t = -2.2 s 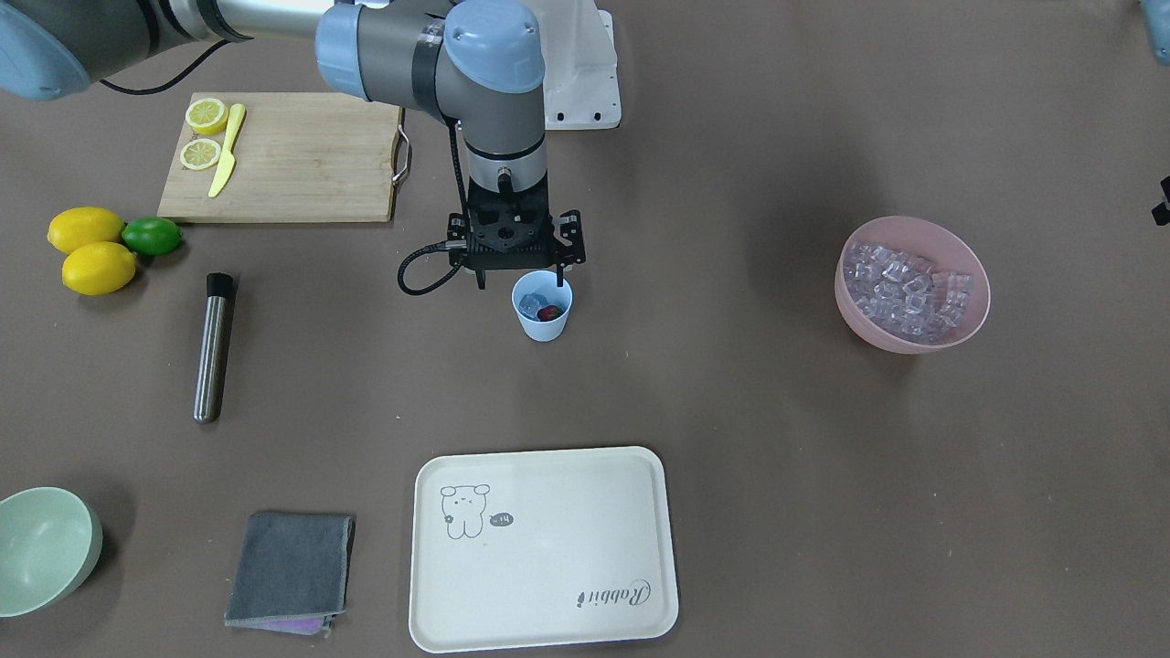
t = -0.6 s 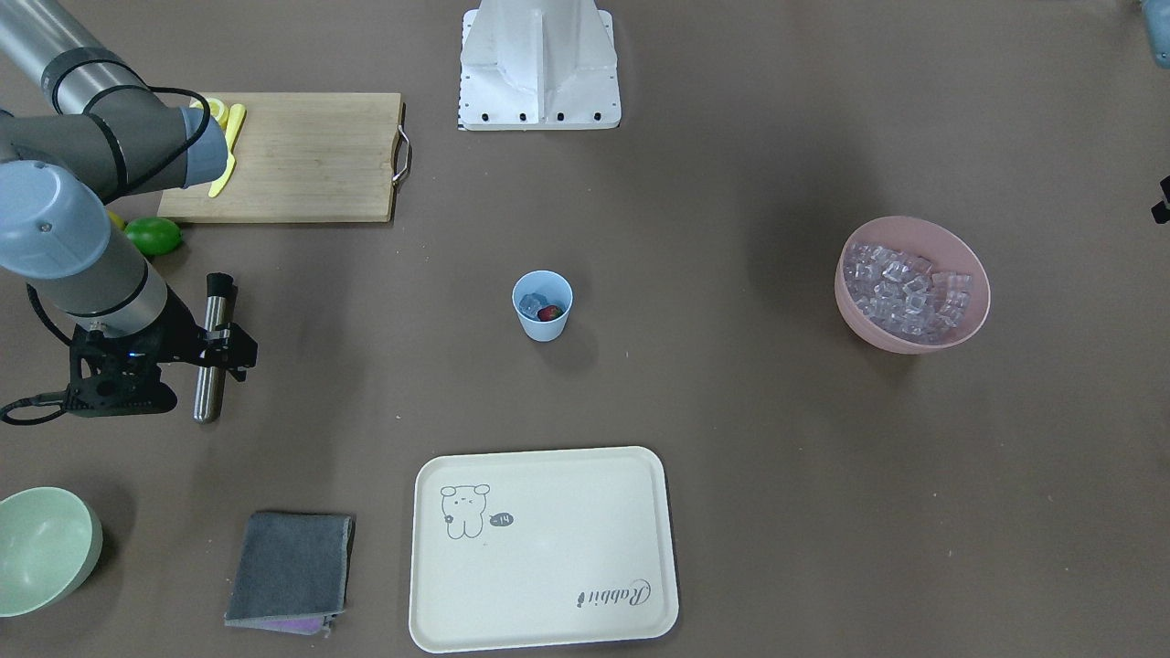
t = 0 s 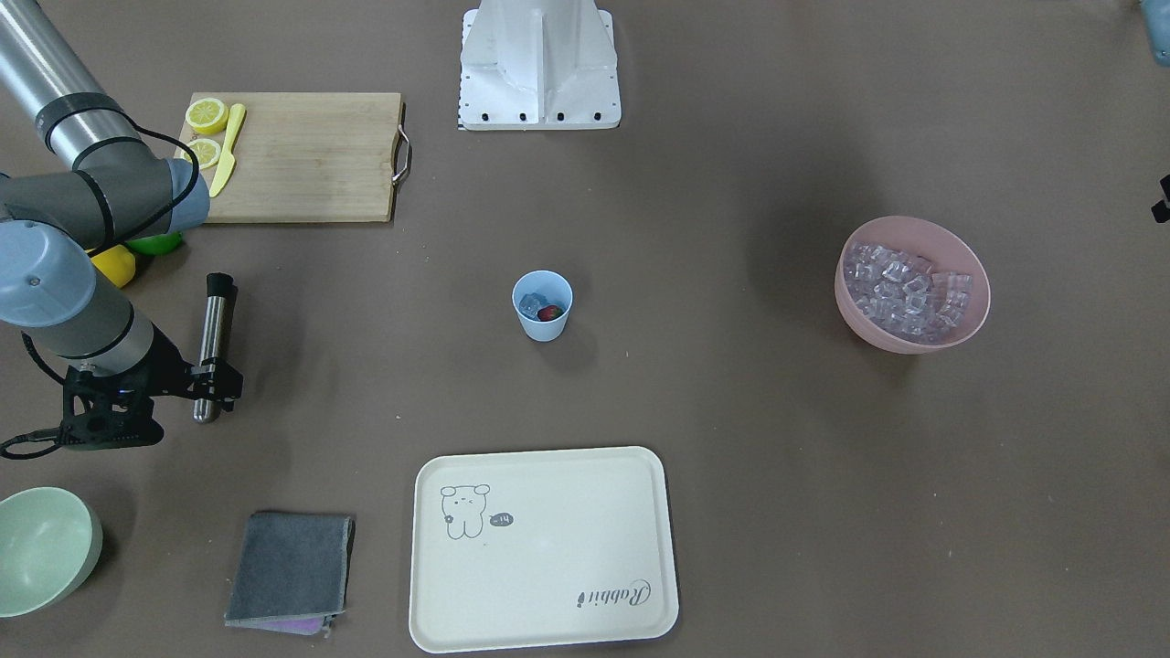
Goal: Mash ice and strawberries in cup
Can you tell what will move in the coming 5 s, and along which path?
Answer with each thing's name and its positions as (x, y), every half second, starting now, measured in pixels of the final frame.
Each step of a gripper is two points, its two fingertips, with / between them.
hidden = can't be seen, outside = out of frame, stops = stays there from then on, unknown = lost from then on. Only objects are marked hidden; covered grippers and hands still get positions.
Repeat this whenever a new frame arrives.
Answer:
steel muddler with black tip: (214, 347) (214, 347) (214, 347) (214, 347) (214, 347) (214, 347) (228, 344) (283, 336) (342, 327) (403, 315) (476, 290)
robot's right gripper: (228, 404)/(155, 409) (234, 394)/(163, 398) (234, 390)/(169, 393) (248, 383)/(192, 383) (243, 382)/(190, 382) (241, 380)/(199, 381) (239, 378)/(218, 378) (264, 382)/(242, 385) (318, 369)/(295, 375) (442, 330)/(421, 343) (517, 298)/(501, 316)

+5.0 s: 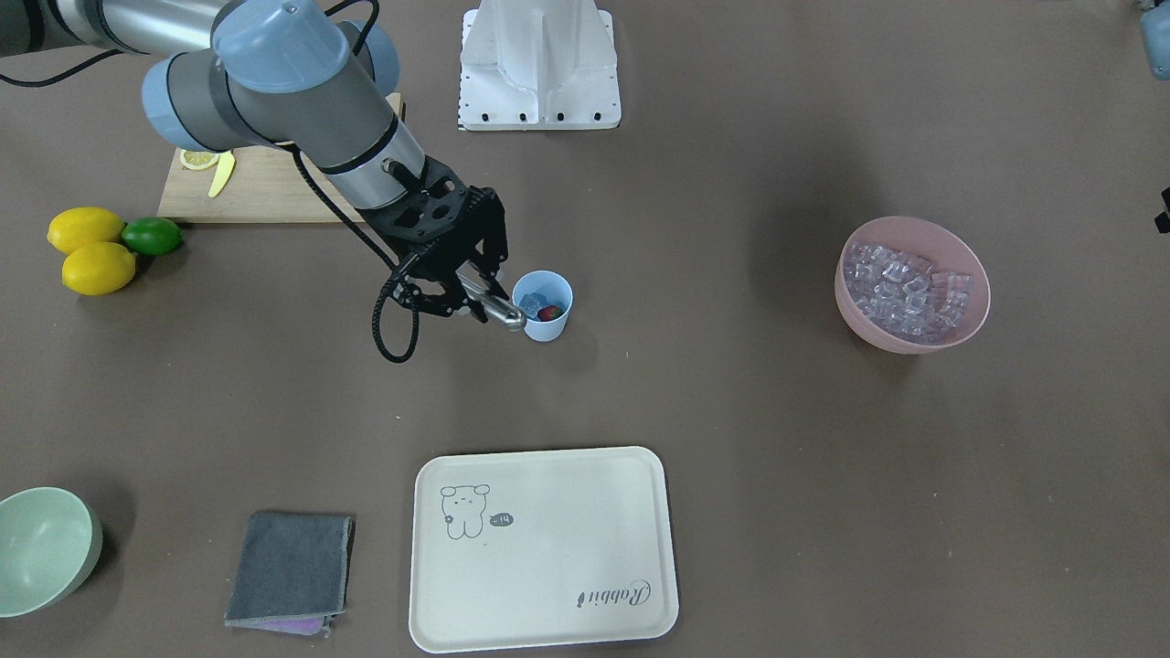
steel muddler with black tip: (472, 291) (521, 279) (544, 274) (563, 271) (578, 267) (586, 262) (594, 257) (596, 261) (586, 279) (574, 287) (566, 281)
robot's right gripper: (511, 300)/(494, 318) (570, 277)/(556, 296) (610, 270)/(598, 290) (620, 261)/(610, 281) (603, 263)/(593, 282) (621, 258)/(611, 278) (647, 241)/(635, 262) (637, 262)/(625, 283) (622, 283)/(612, 304) (599, 281)/(588, 302) (597, 274)/(587, 294)

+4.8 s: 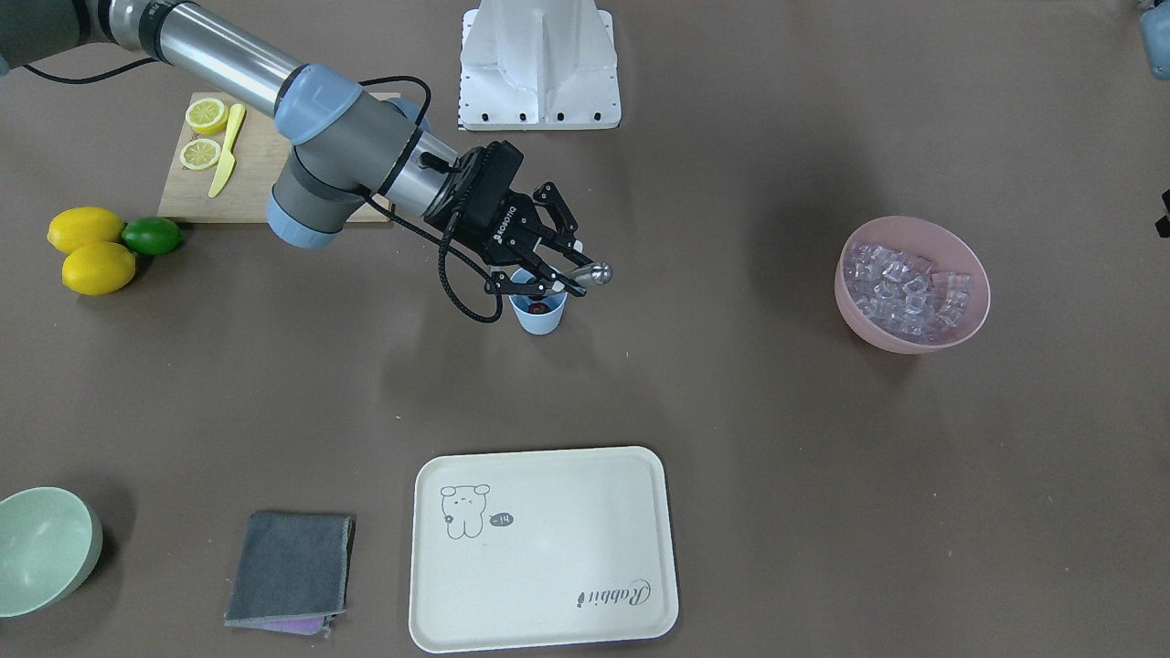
steel muddler with black tip: (563, 283) (571, 278) (548, 267) (506, 253) (404, 260) (275, 276) (226, 292) (202, 309) (177, 325) stops
robot's right gripper: (594, 276)/(584, 297) (605, 271)/(594, 291) (628, 235)/(614, 256) (557, 256)/(536, 271) (411, 286)/(388, 291) (280, 309)/(258, 311) (229, 342)/(207, 344) (205, 360)/(183, 362) stops

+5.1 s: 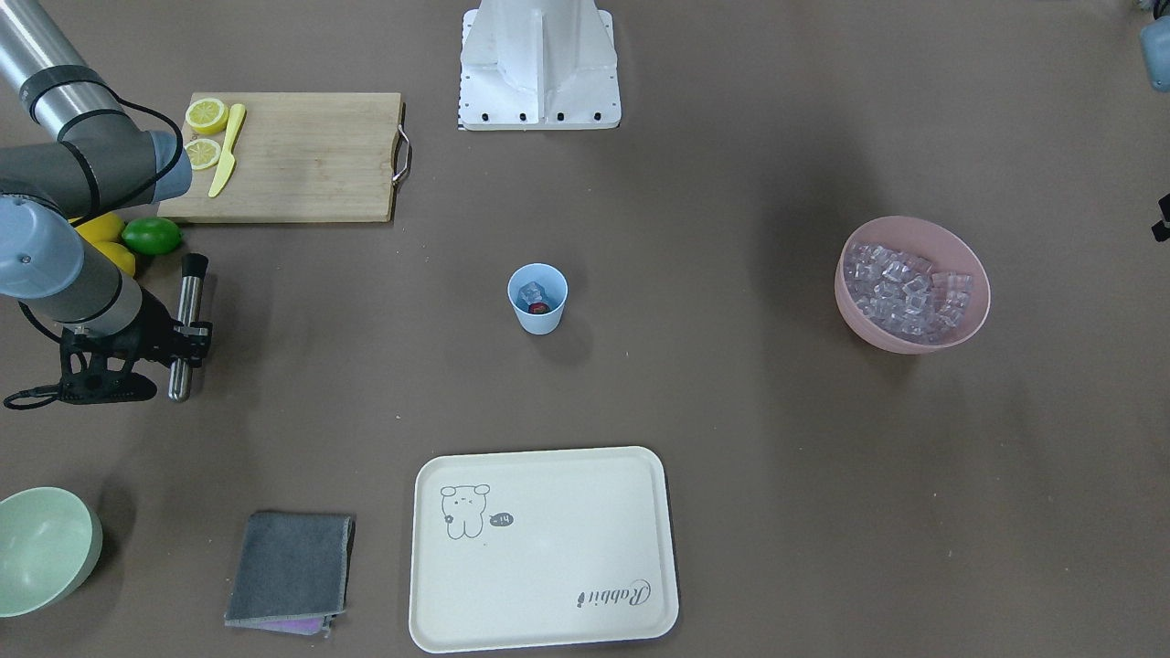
robot's left gripper: outside/(1157, 233) outside/(1157, 233) outside/(1157, 233) outside/(1152, 230) outside outside stops
robot's right gripper: (200, 360)/(179, 361) (218, 359)/(163, 362) (223, 362)/(152, 367) (173, 386)/(96, 393) (12, 394)/outside outside outside outside stops

